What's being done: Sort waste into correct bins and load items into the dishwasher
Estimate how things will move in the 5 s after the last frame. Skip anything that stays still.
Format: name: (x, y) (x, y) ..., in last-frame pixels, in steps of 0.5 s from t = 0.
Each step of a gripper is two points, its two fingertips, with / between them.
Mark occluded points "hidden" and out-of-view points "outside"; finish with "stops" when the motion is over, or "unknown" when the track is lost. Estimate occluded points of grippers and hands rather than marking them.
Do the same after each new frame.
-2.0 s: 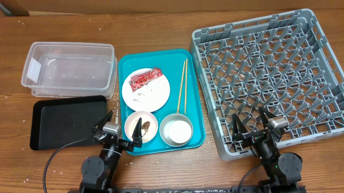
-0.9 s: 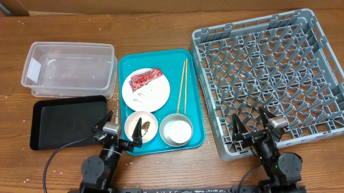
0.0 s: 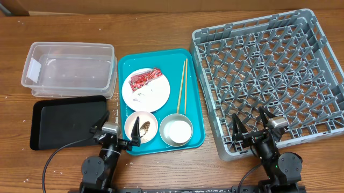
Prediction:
white cup: (180, 131) (180, 131) (180, 131) (180, 131) (180, 131) (180, 114) (180, 97) (184, 92) (185, 96) (188, 100) (212, 110)
robot's left gripper: (110, 112)/(138, 118) (121, 112)/(146, 121) (116, 107)/(144, 122) (137, 90)/(160, 99) (160, 116)/(177, 119) (171, 129)/(177, 130) (172, 103)/(172, 103) (178, 94)/(178, 94) (181, 100)/(181, 100) (179, 101)/(183, 99) (161, 102)/(179, 96)
robot's right gripper: (234, 113)/(260, 107) (225, 119)/(248, 108) (231, 121)/(255, 106) (221, 103)/(245, 102) (216, 105)/(238, 105) (216, 105)/(238, 105) (216, 102)/(236, 102) (187, 99)/(200, 86) (175, 104)/(184, 86) (181, 100)/(187, 88) (230, 101)/(249, 99)

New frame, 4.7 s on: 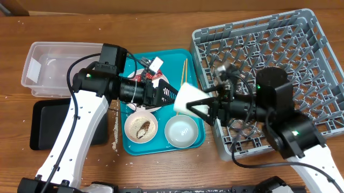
white cup: (192, 101) (225, 115) (240, 125) (235, 129) stops
pink bowl: (141, 127) (141, 127) (141, 127) (141, 127) (141, 127) (141, 127) (141, 127) (121, 118) (99, 121) (93, 117) (90, 110)
brown food scrap: (144, 129) (144, 129) (144, 129) (144, 129) (144, 129) (144, 129) (144, 129) hidden (91, 127) (86, 118) (81, 107)
robot's left gripper: (174, 101)/(184, 98) (158, 101)/(177, 96) (156, 103)/(176, 97) (155, 104)/(175, 98) (164, 125)/(183, 129) (152, 126)/(170, 126) (155, 124)/(159, 123) (145, 112)/(145, 112) (106, 109)/(106, 109) (81, 99)/(79, 95) (78, 104)/(75, 96)
robot's right gripper: (186, 102)/(195, 92) (248, 113)/(270, 116) (231, 127)/(251, 131) (223, 106)/(252, 111) (218, 92)/(246, 95) (218, 93)/(245, 95) (215, 95)/(242, 97) stops

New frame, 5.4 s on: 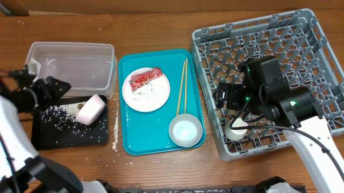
pink bowl: (90, 110) (90, 110) (94, 113) (95, 118) (84, 103) (89, 105) (87, 101) (114, 89) (142, 76) (147, 93) (146, 115)
brown food scrap: (81, 106) (81, 106) hidden hidden hidden (82, 137) (83, 138) hidden hidden hidden hidden
robot's left gripper: (60, 96)/(72, 86) (81, 98)/(96, 95) (99, 111)/(104, 109) (110, 116)/(110, 116) (98, 97)/(98, 97) (90, 94)/(90, 94) (90, 93)/(90, 93) (96, 93)/(96, 93) (136, 88)/(136, 88) (198, 79)/(198, 79) (161, 116)/(163, 116)
robot's right gripper: (215, 97)/(243, 100) (215, 97)/(243, 100) (215, 97)/(243, 99) (215, 97)/(244, 100) (215, 97)/(244, 100) (215, 97)/(244, 100) (215, 97)/(244, 100) (215, 97)/(244, 99) (215, 96)/(243, 99) (224, 114)/(254, 120) (222, 107)/(251, 113)

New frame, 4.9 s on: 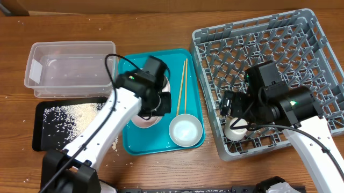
pink bowl: (146, 113) (147, 127) (145, 136) (143, 130) stops
red wrapper: hidden hidden (146, 78) hidden hidden (88, 78) (90, 79) (92, 79) (92, 80) hidden hidden
robot's left gripper: (164, 112)/(164, 112) (153, 122)/(160, 122) (150, 79)/(164, 80) (140, 70)/(161, 73) (151, 75)/(151, 75) (106, 63)/(107, 62) (114, 79)/(134, 75) (146, 101)/(149, 101) (100, 63)/(105, 61) (99, 83)/(130, 80) (100, 81)/(131, 79)
robot's right gripper: (222, 109)/(252, 114) (222, 105)/(251, 111) (222, 104)/(251, 109) (222, 104)/(251, 110) (221, 104)/(250, 109) (221, 104)/(250, 109) (220, 102)/(249, 107) stops

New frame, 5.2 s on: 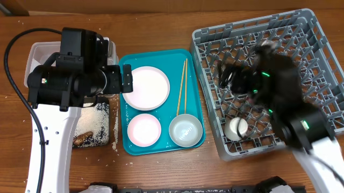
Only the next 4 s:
robot's left gripper: (100, 81)/(131, 79) (100, 81)/(132, 79) (100, 81)/(132, 79) (100, 81)/(132, 79) (86, 75)/(122, 77) (93, 109)/(124, 113) (105, 111)/(133, 115) stops
robot's right gripper: (219, 63)/(249, 66) (254, 97)/(286, 96) (246, 107)/(275, 106) stops

